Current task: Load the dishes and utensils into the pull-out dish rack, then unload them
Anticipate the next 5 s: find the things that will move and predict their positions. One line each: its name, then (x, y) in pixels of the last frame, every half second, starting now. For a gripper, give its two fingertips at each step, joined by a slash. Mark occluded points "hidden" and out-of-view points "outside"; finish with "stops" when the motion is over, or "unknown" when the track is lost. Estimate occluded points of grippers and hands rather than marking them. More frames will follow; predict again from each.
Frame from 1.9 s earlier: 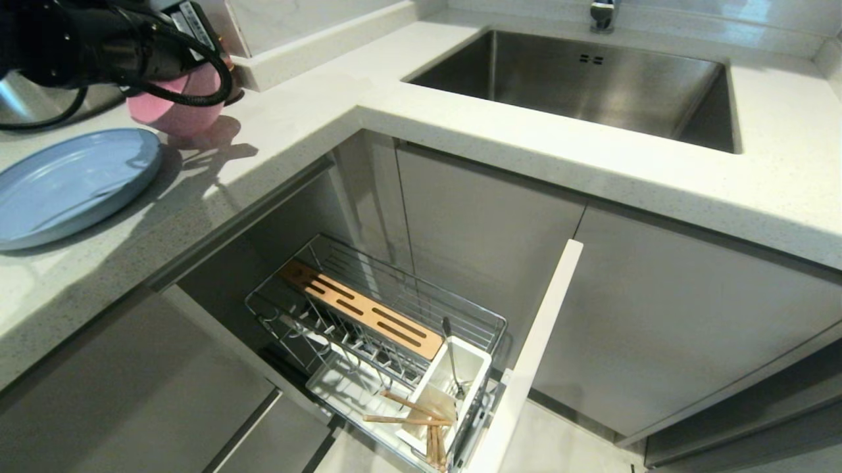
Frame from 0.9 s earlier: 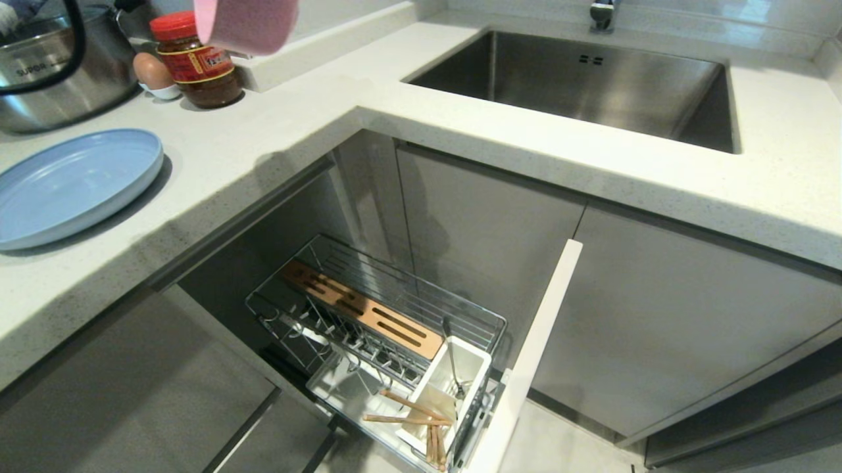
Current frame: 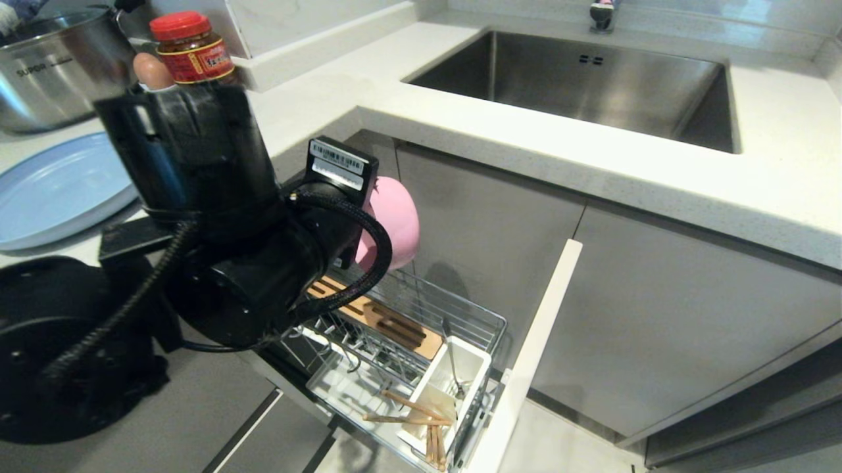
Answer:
pink bowl: (382, 225) (390, 255) (387, 266) (381, 268) (376, 269) (374, 269) (374, 267) (378, 259) (383, 264) (388, 273) (387, 276)
robot's left gripper: (369, 172)/(370, 170) (380, 216)/(381, 215) (377, 234)/(378, 233) (371, 239)/(371, 238) (365, 240)/(365, 239) (362, 241)/(362, 240) (364, 240)/(365, 239) (367, 229)/(367, 228) (370, 236)/(370, 235) (374, 247)/(374, 246) (374, 250)/(374, 247)

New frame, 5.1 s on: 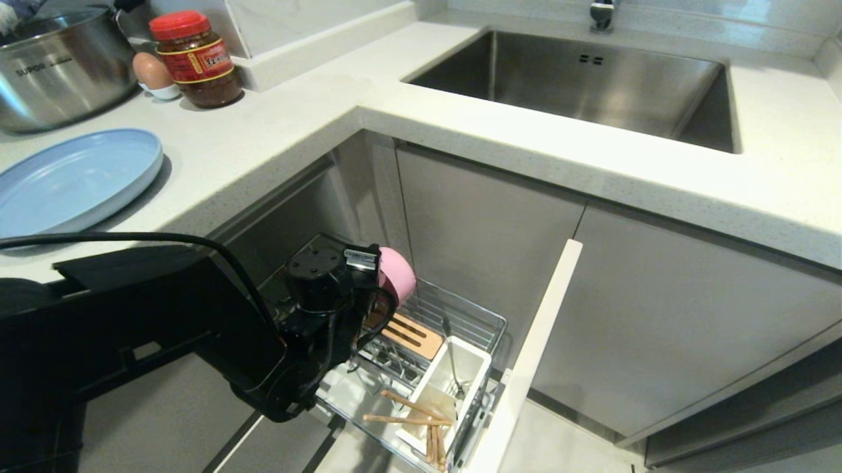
robot's left gripper: (373, 252)/(374, 245) (370, 268)/(376, 234) (369, 270)/(384, 222) (367, 233)/(382, 198) (304, 90)/(304, 88) outside (110, 62)/(112, 61) (74, 87)/(76, 87) (60, 107)/(126, 107) (73, 134)/(168, 135) (100, 146)/(199, 148)

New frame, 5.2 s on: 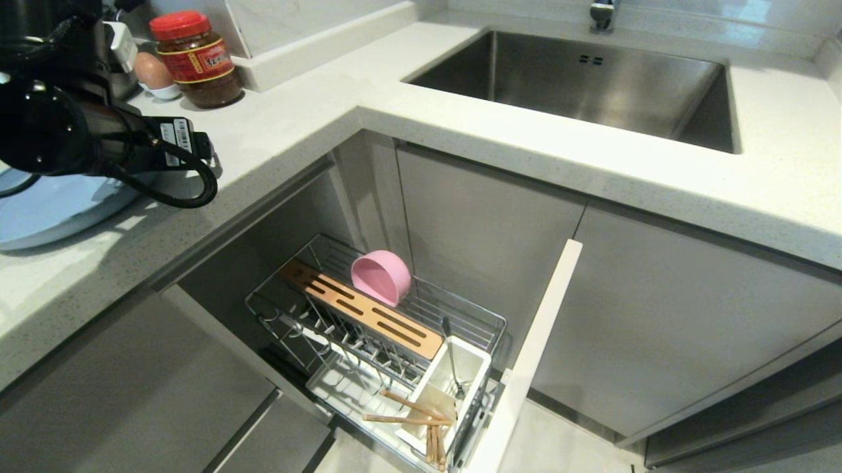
blue plate: (67, 188) (67, 188) (58, 183) (34, 176) (9, 120) (44, 47) (186, 35) (332, 121) (364, 221) (342, 249) (347, 265)
robot's left gripper: (107, 147)/(206, 149) (107, 149)/(205, 149) (135, 146)/(159, 146) (120, 132)/(123, 132) (31, 52)/(34, 52) outside outside outside (335, 129)/(336, 127) (288, 156)/(289, 153) (290, 173)/(291, 171)

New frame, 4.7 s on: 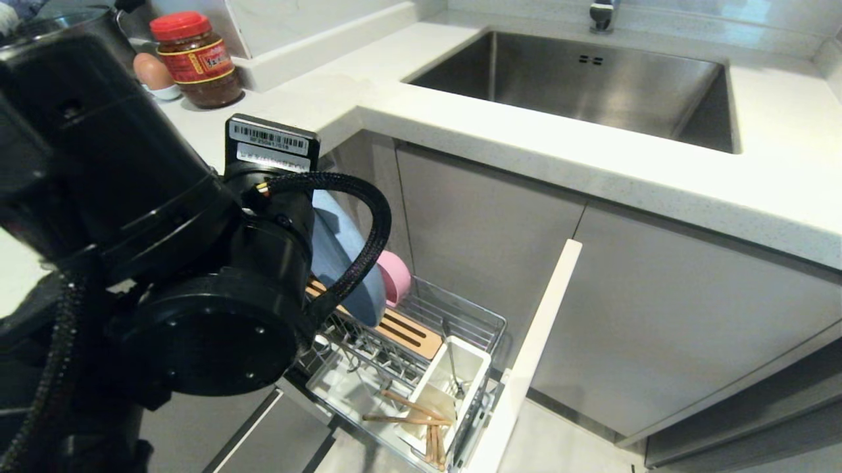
blue plate: (335, 250) (355, 279) (353, 325) (351, 327) (349, 336) (348, 332) (343, 304) (343, 305) (340, 322) (343, 319) (347, 304)
robot's left gripper: (281, 161)/(281, 159) (310, 199)/(311, 197) (318, 254)/(319, 252) (317, 256)/(317, 254) (319, 264)/(320, 263) (320, 267)/(321, 265) (305, 236)/(306, 234) (309, 241)/(309, 239) (312, 253)/(312, 252) (314, 258)/(315, 256) (306, 234)/(306, 232)

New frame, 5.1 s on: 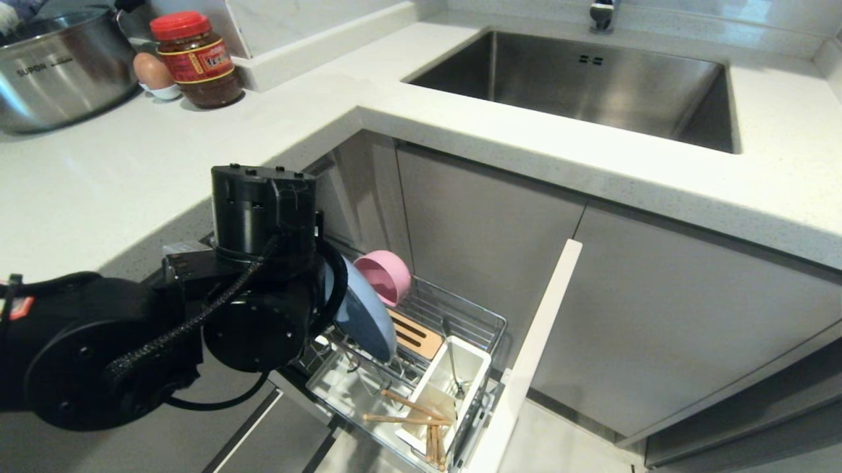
blue plate: (346, 302) (353, 316) (358, 321) (363, 331) stops
robot's left gripper: (306, 236)/(306, 234) (316, 249)/(316, 247) (322, 259)/(322, 257) (330, 273)/(330, 271) (330, 277)/(330, 276) (330, 284)/(331, 283) (326, 299)/(332, 264) (321, 315)/(337, 258) (307, 290)/(319, 239) (280, 233)/(280, 232) (172, 107)/(172, 105)

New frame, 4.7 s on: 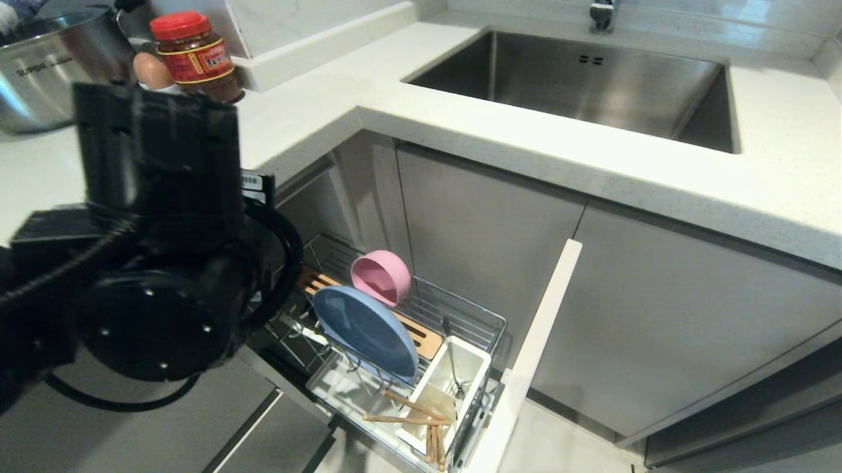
robot's left gripper: (253, 208)/(253, 207) (111, 53)/(111, 51) outside outside outside outside outside stops

